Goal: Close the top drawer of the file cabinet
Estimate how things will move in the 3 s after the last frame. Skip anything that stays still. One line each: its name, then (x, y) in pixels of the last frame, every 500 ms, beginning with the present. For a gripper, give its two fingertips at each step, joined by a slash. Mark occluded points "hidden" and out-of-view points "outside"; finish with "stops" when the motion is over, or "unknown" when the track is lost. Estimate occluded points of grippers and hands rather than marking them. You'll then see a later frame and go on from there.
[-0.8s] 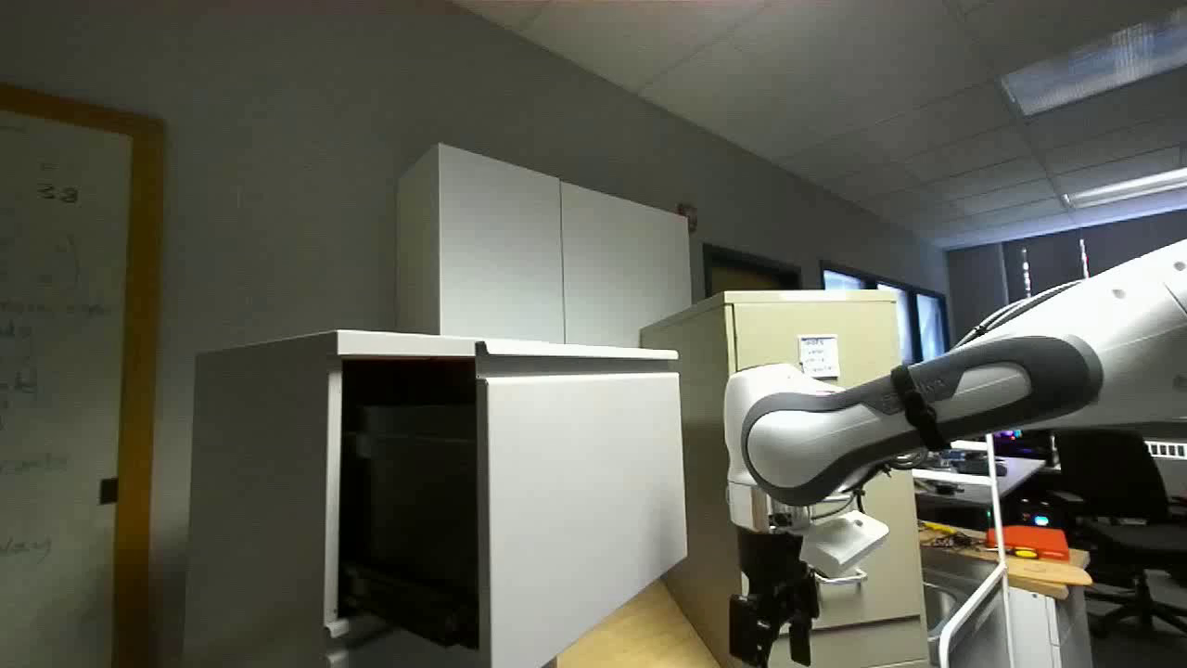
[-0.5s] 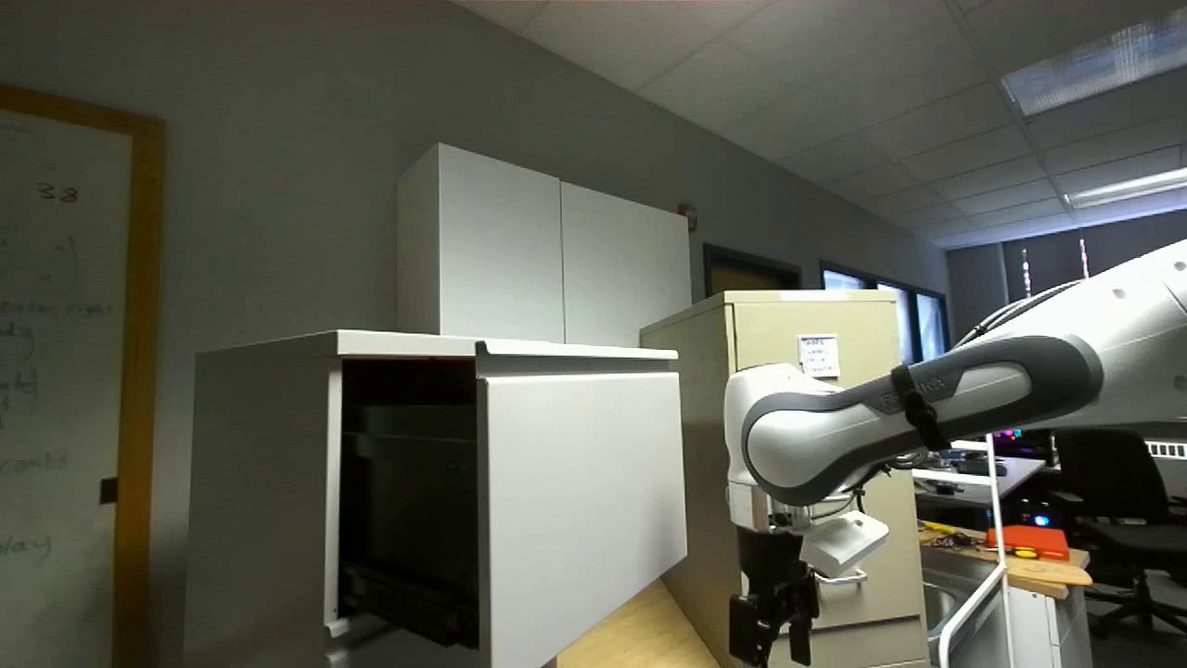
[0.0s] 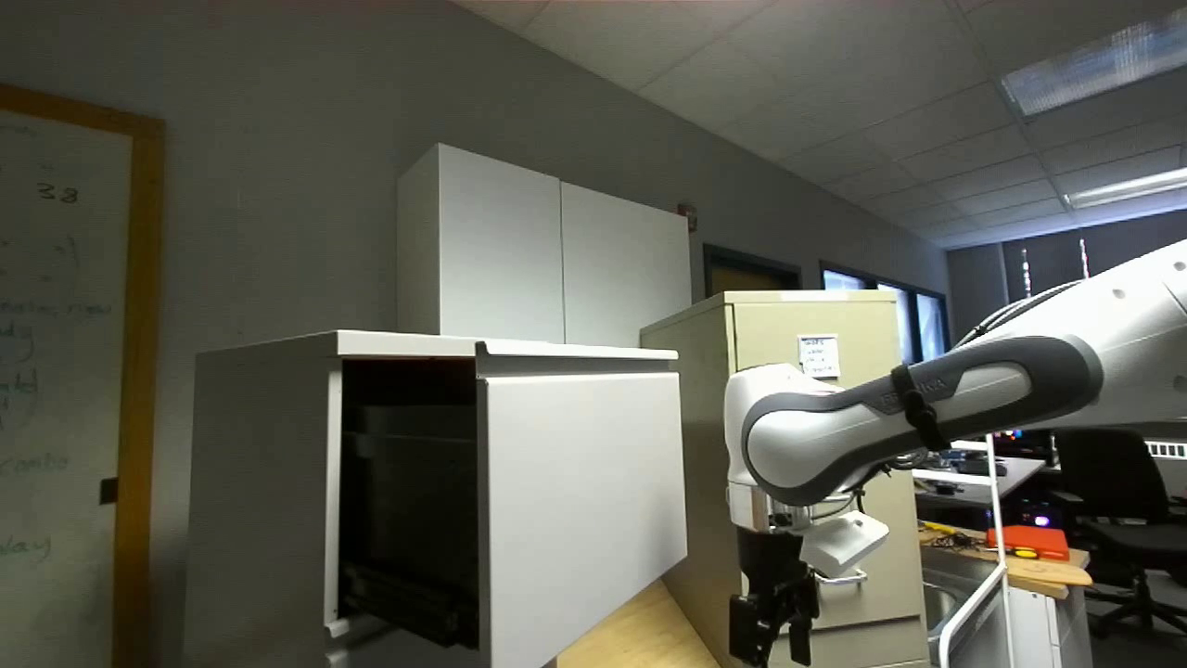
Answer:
white cabinet drawer: (512, 494) (512, 494) (512, 494) (512, 494) (508, 492) (492, 489) (462, 481)
gripper: (800, 662)/outside (800, 662)/outside (773, 633)/(735, 662) (692, 542)/(666, 557) (617, 477)/(613, 479) (565, 458)/(563, 459) (479, 457)/(476, 458)

